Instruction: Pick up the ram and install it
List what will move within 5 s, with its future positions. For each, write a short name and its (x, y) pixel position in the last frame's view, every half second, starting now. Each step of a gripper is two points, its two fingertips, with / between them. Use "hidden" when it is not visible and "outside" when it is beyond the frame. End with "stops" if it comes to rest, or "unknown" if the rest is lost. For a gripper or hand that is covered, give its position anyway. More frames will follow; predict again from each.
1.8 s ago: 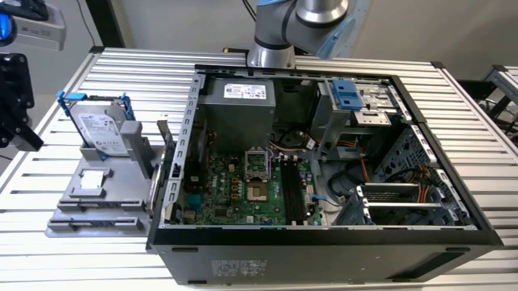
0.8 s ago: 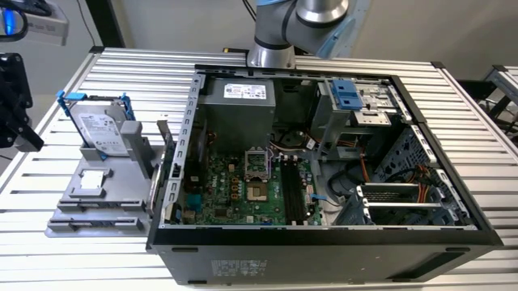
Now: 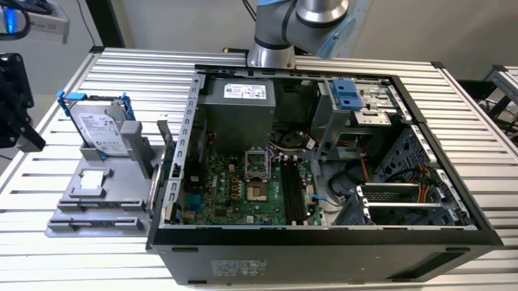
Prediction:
gripper: (35, 146)/(35, 146) (40, 147)/(40, 147) (44, 148)/(44, 148) (44, 149)/(44, 149) (39, 150)/(39, 150) (40, 150)/(40, 150) (40, 150)/(40, 150) (46, 117)/(20, 176) stops

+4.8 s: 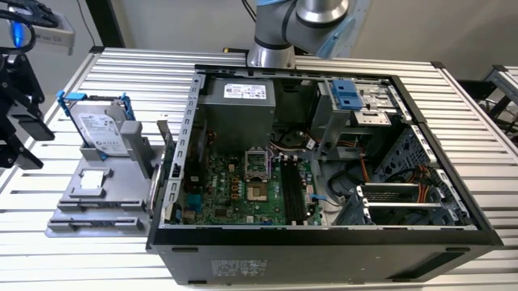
gripper: (46, 118)/(21, 177) (48, 121)/(23, 180) (49, 123)/(25, 182) (50, 125)/(26, 184) (52, 127)/(28, 186) (53, 130)/(30, 188) (56, 133)/(33, 191) (59, 137)/(37, 195) (64, 141)/(39, 198) stops

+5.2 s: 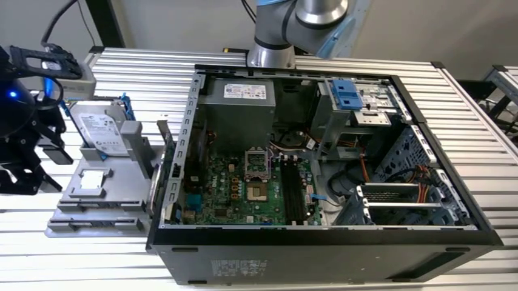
gripper: (66, 144)/(42, 201) (69, 148)/(46, 204) (75, 156)/(53, 210) (78, 159)/(58, 213) (83, 163)/(63, 216) (86, 166)/(68, 219) (88, 170)/(70, 223) (90, 173)/(73, 225) (91, 174)/(73, 226) (92, 175)/(74, 227) (93, 179)/(77, 231)

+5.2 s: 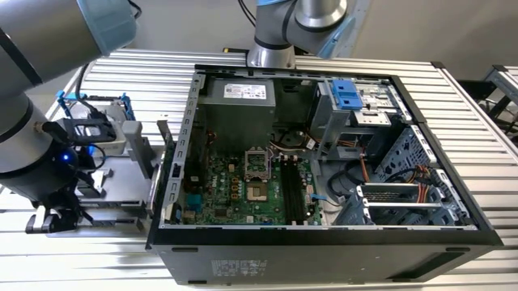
gripper: (94, 181)/(78, 232) (96, 184)/(80, 235) (97, 187)/(82, 238) (98, 190)/(83, 240) (99, 191)/(83, 242) (100, 193)/(85, 243) (100, 194)/(85, 244) (99, 203)/(89, 235) (96, 220)/(96, 220) stops

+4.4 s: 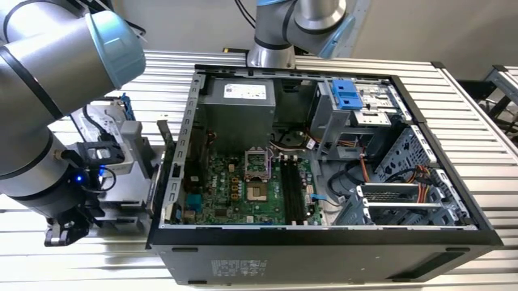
gray RAM stick: (95, 224) (95, 223) (95, 222) (94, 221) (93, 219) (92, 218) (89, 215) (85, 212) (82, 209) (77, 203) (72, 197)
gripper: (96, 220)/(96, 220) (96, 220)/(96, 220) (96, 220)/(96, 220) (96, 220)/(96, 220) (95, 219)/(95, 219) (93, 217)/(93, 217) (91, 214)/(91, 214) (87, 210)/(87, 210) (84, 207)/(84, 207) (80, 202)/(80, 202) (75, 196)/(75, 196)

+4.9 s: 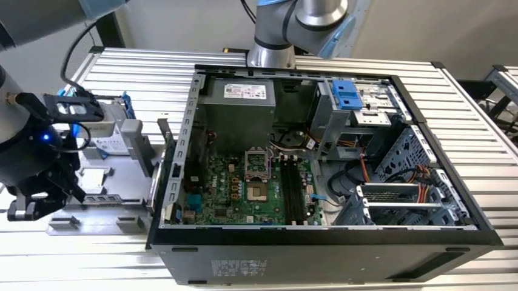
gray RAM stick: (73, 199) (68, 191) (62, 183) (54, 174) (46, 164) (37, 152) (27, 140) (18, 128) (15, 124) (21, 124) (39, 124)
gripper: (76, 197)/(76, 197) (70, 190)/(70, 190) (62, 181)/(62, 181) (54, 172)/(54, 172) (45, 162)/(45, 162) (35, 150)/(35, 150) (24, 137)/(24, 137) (11, 123)/(11, 123) (10, 121)/(10, 121) (18, 121)/(18, 121) (36, 121)/(36, 121)

